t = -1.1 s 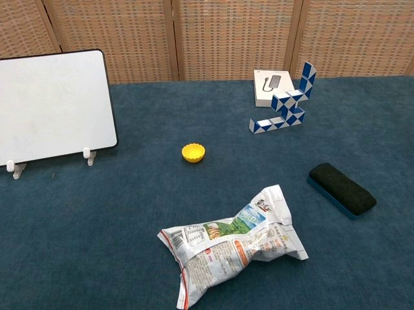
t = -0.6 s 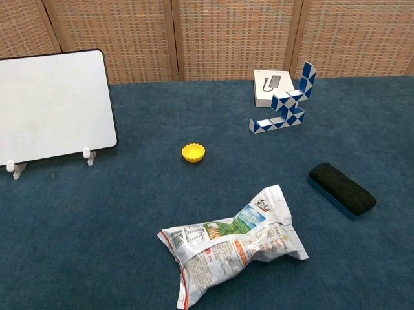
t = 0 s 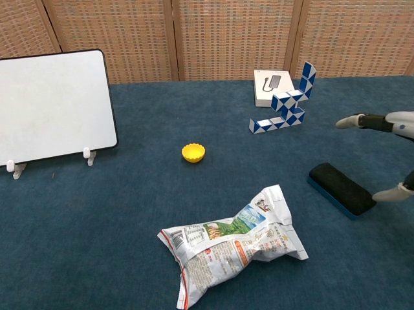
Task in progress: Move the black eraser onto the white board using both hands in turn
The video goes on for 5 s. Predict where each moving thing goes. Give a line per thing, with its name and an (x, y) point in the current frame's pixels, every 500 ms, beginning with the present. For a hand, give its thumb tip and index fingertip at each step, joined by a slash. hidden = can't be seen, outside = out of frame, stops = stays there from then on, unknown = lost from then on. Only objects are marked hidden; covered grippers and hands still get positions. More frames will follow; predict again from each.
black eraser with blue base: (342, 191) (342, 189) (341, 186) (329, 174) (279, 148) (203, 158) (159, 179) (161, 189) stops
right robot hand: (374, 198)/(337, 125) (343, 202)/(313, 137) (343, 202)/(319, 145) (329, 190)/(313, 153) (282, 164)/(262, 128) (207, 174)/(185, 142) (165, 186)/(137, 144) (211, 142)/(176, 76) (276, 81)/(241, 6) outside outside

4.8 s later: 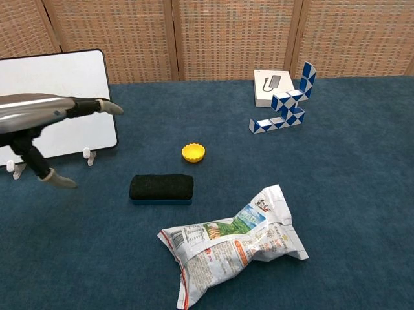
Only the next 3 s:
black eraser with blue base: (161, 189) (161, 189) (161, 189) (155, 164) (110, 115) (36, 83) (14, 87)
left robot hand: (76, 185)/(122, 112) (133, 204)/(165, 150) (143, 209)/(166, 167) (144, 184)/(161, 149) (103, 134)/(113, 101) (35, 103)/(33, 69) (13, 107)/(8, 74)

